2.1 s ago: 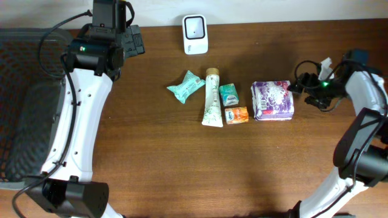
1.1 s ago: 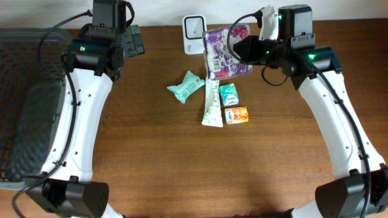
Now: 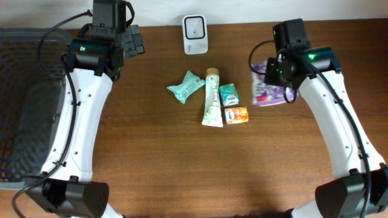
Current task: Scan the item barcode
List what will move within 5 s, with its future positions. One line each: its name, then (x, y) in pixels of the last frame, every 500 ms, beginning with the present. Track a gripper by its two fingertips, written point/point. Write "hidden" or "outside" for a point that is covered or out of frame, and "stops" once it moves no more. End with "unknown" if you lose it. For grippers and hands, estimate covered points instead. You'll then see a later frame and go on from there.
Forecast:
purple and red floral pack: (274, 84) (322, 115) (281, 108) (276, 105) (255, 86) (233, 60) (240, 61) (240, 63) (239, 65) (263, 43) (286, 21)
small orange tissue pack: (236, 115) (236, 115) (236, 115) (236, 115) (233, 115) (229, 116) stops
right gripper: (270, 81)/(275, 84) (308, 105)/(316, 108) (248, 87)/(274, 91) (267, 99)/(280, 104) (263, 79)/(269, 84) (253, 37)/(258, 44) (266, 41)/(272, 50) (255, 55)/(260, 62) (244, 70)/(249, 74) (269, 47)/(273, 52) (295, 24)/(298, 30)

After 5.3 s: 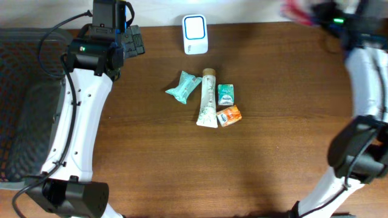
purple and red floral pack: (299, 8) (377, 103) stops
small orange tissue pack: (229, 116) (229, 116) (229, 116) (229, 116) (243, 144) (243, 144) (242, 133) (239, 124) (234, 117) (230, 110) (231, 95)
right gripper: (310, 10)/(313, 17) outside (270, 81)/(285, 91) (223, 109)/(236, 109) (242, 128)/(267, 122) (238, 136)/(262, 130) (243, 128)/(265, 133) (243, 122)/(261, 131) (236, 115)/(248, 121) (229, 108)/(234, 111) (231, 94)/(235, 97)

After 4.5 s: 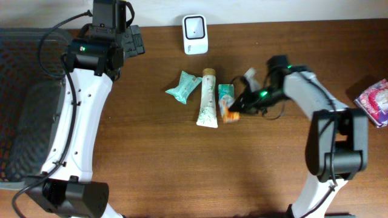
small orange tissue pack: (230, 110) (231, 95) (230, 82) (210, 17) hidden (224, 27) (270, 48) (316, 70) (353, 87) stops
small teal tissue pack: (226, 94) (226, 94) (226, 94) (226, 94) (226, 94) (226, 94) (236, 97) (247, 100) (255, 102) stops
right gripper: (229, 108)/(234, 111) (231, 94)/(235, 97) (231, 82)/(235, 85) (209, 27)/(212, 28) (204, 34)/(209, 35) (224, 29)/(229, 30) (237, 51)/(245, 54) (249, 72)/(261, 77) (259, 91)/(273, 97) (257, 95)/(269, 101) (256, 100)/(265, 106)

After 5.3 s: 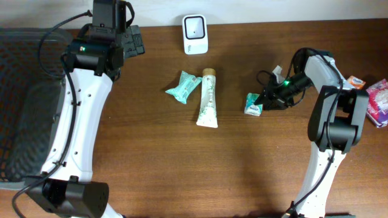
small teal tissue pack: (253, 104) (248, 99) (234, 79) (230, 64) (209, 35) (280, 49) (338, 73) (340, 79) stops
white tube with gold cap: (208, 99) (208, 99) (208, 99) (208, 99) (208, 99) (208, 99) (208, 99) (208, 99) (227, 101) (259, 104) (261, 103)
right gripper: (255, 102)/(263, 108) (250, 97)/(256, 102) (237, 79)/(241, 83) (233, 64)/(237, 67) (209, 37)/(214, 40) (276, 48)/(282, 51) (309, 59)/(328, 70) (239, 79)/(262, 87) (213, 94)/(234, 95) (234, 94)/(257, 94) (239, 106)/(262, 106)

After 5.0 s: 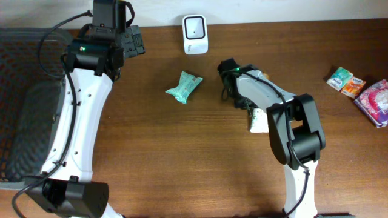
white tube with gold cap: (261, 103) (233, 105) (240, 108) (244, 108) (238, 101) (219, 79) (219, 79) (267, 99) (251, 102) (239, 93) (193, 24)
right gripper: (239, 106)/(262, 106) (230, 101)/(238, 104) (226, 104)/(245, 105) (225, 105)/(248, 104) (234, 100)/(243, 101) (210, 79)/(217, 82) (210, 79)/(217, 82) (262, 97)/(272, 97) (250, 90)/(276, 91) (240, 88)/(249, 91) (196, 20)/(200, 27)

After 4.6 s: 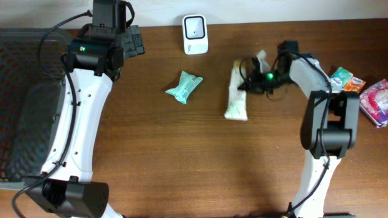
white tube with gold cap: (237, 91) (191, 27) (183, 42) (226, 43) (320, 74) (309, 69) stops
mint green wipes pouch: (184, 87) (184, 87) (184, 87) (184, 87) (184, 87) (188, 89) (209, 99) (218, 103) (215, 92) (223, 89) (237, 97)
right gripper: (238, 88)/(244, 91) (194, 23)/(198, 30) (185, 41)/(190, 46) (234, 41)/(240, 49) (320, 77)/(335, 91) (191, 75)/(215, 83) (209, 95)/(234, 95) (219, 101)/(235, 104) (218, 95)/(226, 99) (223, 96)/(230, 98) (234, 103)/(243, 105)

